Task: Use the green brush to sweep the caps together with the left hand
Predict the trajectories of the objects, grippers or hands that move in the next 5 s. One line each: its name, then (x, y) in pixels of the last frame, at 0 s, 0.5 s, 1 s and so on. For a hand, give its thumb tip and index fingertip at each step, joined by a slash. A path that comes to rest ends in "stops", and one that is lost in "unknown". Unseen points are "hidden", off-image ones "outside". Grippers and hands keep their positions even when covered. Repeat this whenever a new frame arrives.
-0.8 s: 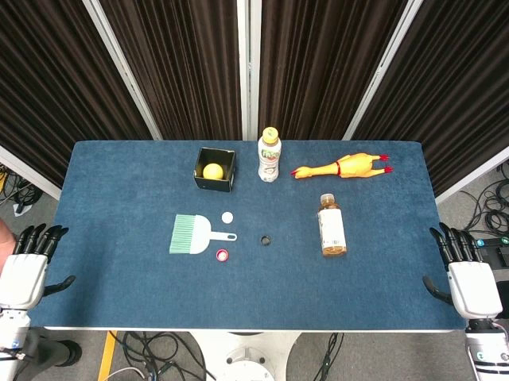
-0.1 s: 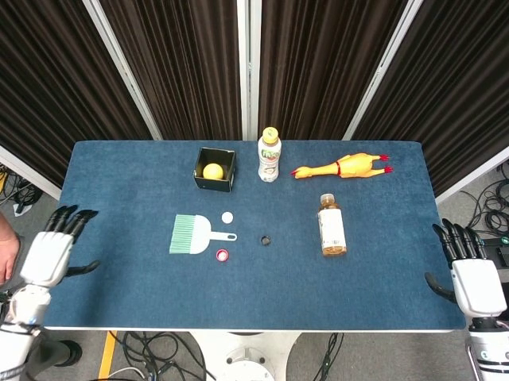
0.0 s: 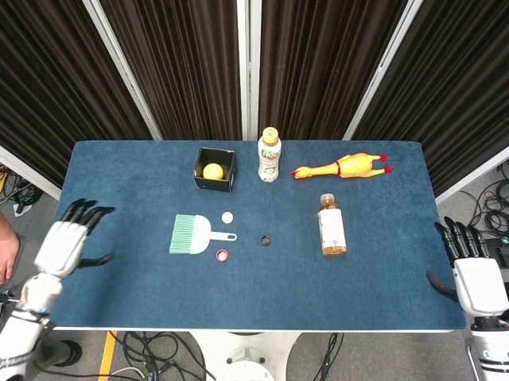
green hand brush: (198, 234) (198, 234) (198, 234) (198, 234) (198, 234) (198, 235) (196, 236) (200, 233) (204, 224) (218, 223) (231, 222)
left robot hand: (111, 256)/(114, 209) (173, 243)/(182, 214) (206, 246)/(215, 221) (213, 245)/(223, 219) (217, 245)/(226, 220) (216, 245)/(225, 223) (214, 243)/(224, 221) (218, 231)/(222, 211) (221, 216)/(220, 199) (235, 217)/(235, 201) (247, 217)/(249, 202)
right robot hand: (428, 272)/(436, 223) (430, 268)/(438, 217) (434, 269)/(442, 220) (438, 270)/(447, 220) (441, 271)/(451, 221) (443, 271)/(454, 221) (445, 272)/(457, 222) (447, 274)/(459, 224) (450, 277)/(462, 226) stops

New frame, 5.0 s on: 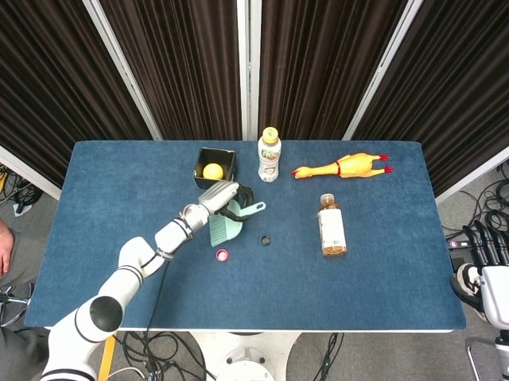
green hand brush: (231, 222) (254, 235) (243, 226) (249, 232) (255, 236) (254, 236) (223, 238) (217, 244) (231, 243) (251, 240) (257, 233)
white bottle cap: hidden hidden (224, 225) hidden hidden hidden (253, 238) (253, 238) (253, 238) hidden hidden
left robot hand: (247, 217)/(249, 202) (272, 231)/(274, 214) (260, 225)/(262, 208) (266, 229)/(268, 211) (273, 232)/(274, 215) (274, 233)/(275, 217) (239, 233)/(238, 216) (230, 238)/(228, 221) (244, 237)/(242, 220) (265, 234)/(263, 217) (270, 228)/(268, 211)
right robot hand: (452, 277)/(464, 227) (441, 280)/(449, 229) (437, 279)/(443, 228) (443, 280)/(451, 230) (448, 280)/(458, 229) (444, 270)/(452, 221) (433, 267)/(438, 217) (435, 271)/(442, 221) (442, 275)/(450, 224) (449, 275)/(458, 226) (454, 275)/(465, 226)

